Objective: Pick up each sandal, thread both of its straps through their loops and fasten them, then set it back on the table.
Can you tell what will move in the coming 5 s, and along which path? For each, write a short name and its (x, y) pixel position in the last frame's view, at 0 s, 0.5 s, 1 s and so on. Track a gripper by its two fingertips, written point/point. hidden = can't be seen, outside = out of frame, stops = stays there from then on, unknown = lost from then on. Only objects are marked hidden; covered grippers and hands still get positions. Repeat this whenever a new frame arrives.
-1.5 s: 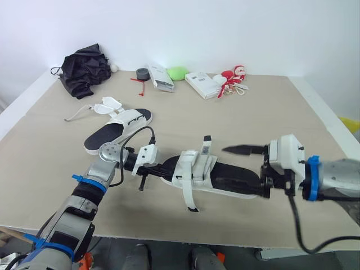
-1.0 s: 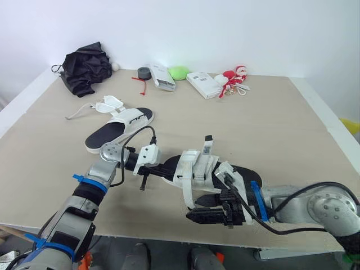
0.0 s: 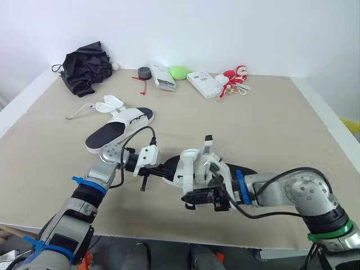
right gripper: (181, 199)/(184, 200) (179, 181)/(183, 183) (178, 164)/(181, 166) (177, 166)/(180, 168) (176, 168)/(179, 170) (175, 170)/(178, 172) (175, 170)/(178, 172) (175, 171)/(178, 172) (175, 173)/(178, 174) (175, 179)/(178, 179) (172, 168)/(175, 169)

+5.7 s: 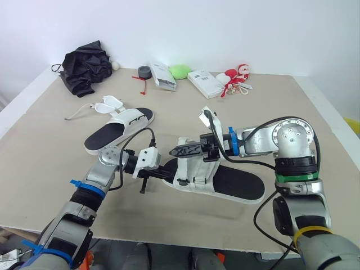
white and black sandal: (210, 178) (210, 178) (210, 178) (209, 178) (209, 179) (210, 179) (208, 174) (204, 167) (204, 166) (204, 166) (206, 169)
right gripper: (169, 152)/(172, 154) (173, 156)/(176, 158) (176, 162)/(179, 163) (174, 174)/(177, 174) (179, 188)/(184, 184) (186, 203)/(193, 194) (181, 201)/(189, 191) (185, 191)/(194, 184) (183, 193)/(189, 188) (180, 196)/(182, 195) (178, 177)/(180, 176)

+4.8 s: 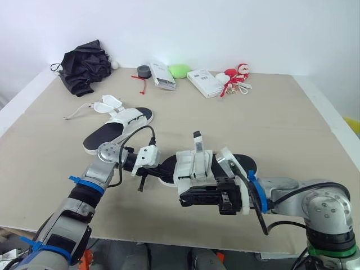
white and black sandal: (205, 168) (208, 170) (208, 169) (209, 170) (209, 170) (209, 170) (209, 170) (209, 169) (209, 168) (202, 159) (199, 156)
right gripper: (179, 197)/(182, 195) (175, 147)/(177, 148) (174, 145)/(177, 146) (195, 130)/(197, 132) (217, 131)/(219, 133) (188, 168)/(194, 162) (192, 155)/(196, 152) (196, 142)/(199, 142) (199, 128)/(200, 130) (198, 112)/(199, 115) (190, 110)/(192, 112)

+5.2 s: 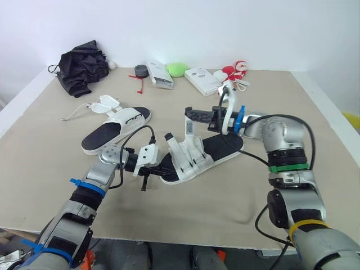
white and black sandal: (199, 156) (199, 155) (198, 155) (198, 155) (198, 155) (198, 155) (198, 154) (195, 153) (197, 156) (202, 156) (238, 141)
left gripper: (175, 174)/(176, 172) (175, 175)/(176, 172) (175, 176)/(176, 173) (175, 176)/(175, 173) (175, 176)/(175, 173) (176, 175)/(176, 172) (179, 169)/(179, 167) (164, 150)/(164, 148) (154, 147)/(154, 145) (147, 144)/(146, 143) (150, 141)/(150, 139)
right gripper: (185, 113)/(187, 115) (184, 114)/(186, 116) (184, 115)/(185, 116) (184, 118)/(188, 118) (186, 125)/(195, 121) (193, 133)/(205, 124) (220, 145)/(224, 132) (211, 169)/(213, 151) (204, 171)/(208, 159) (201, 168)/(206, 161) (227, 143)/(234, 137)

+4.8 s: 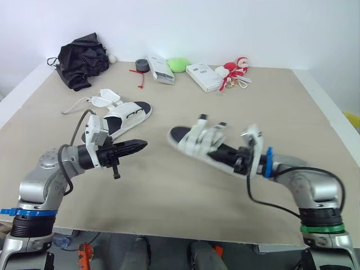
white and black sandal: (211, 148) (278, 132) (283, 132) (280, 131) (283, 132) (283, 132) (283, 132) (282, 132) stops
white and black sandal: (114, 121) (114, 121) (114, 121) (114, 121) (114, 121) (114, 121) (115, 120) (131, 127) (157, 149) (163, 156) (164, 155)
left gripper: (148, 144)/(147, 142) (154, 137)/(153, 135) (167, 133)/(166, 132) (149, 119)/(147, 117) (125, 127)/(119, 121) (131, 124)/(123, 118) (145, 116)/(140, 112) (153, 132)/(151, 129) (171, 165)/(171, 162) (177, 175)/(177, 172) (181, 175)/(179, 169)
right gripper: (207, 154)/(211, 148) (258, 127)/(269, 120) (263, 134)/(281, 127) (249, 140)/(269, 130) (198, 150)/(211, 133) (187, 152)/(201, 134) (187, 149)/(202, 131) (199, 146)/(214, 129) (221, 138)/(235, 123) (219, 139)/(231, 126) (216, 142)/(227, 129)

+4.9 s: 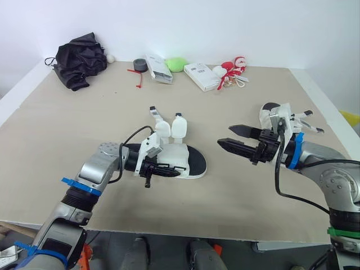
left gripper: (181, 174)/(180, 171) (182, 180)/(177, 163) (158, 182)/(152, 160) (150, 181)/(147, 163) (153, 181)/(150, 162) (155, 184)/(151, 165) (145, 134)/(141, 132) (156, 125)/(151, 132) (158, 121)/(151, 131) (165, 118)/(156, 131) (166, 118)/(160, 125)
right gripper: (217, 141)/(228, 128) (211, 147)/(222, 133) (200, 159)/(201, 156) (190, 160)/(191, 157) (187, 159)/(187, 157) (185, 160)/(185, 158) (184, 161)/(185, 159) (185, 162)/(185, 160) stops

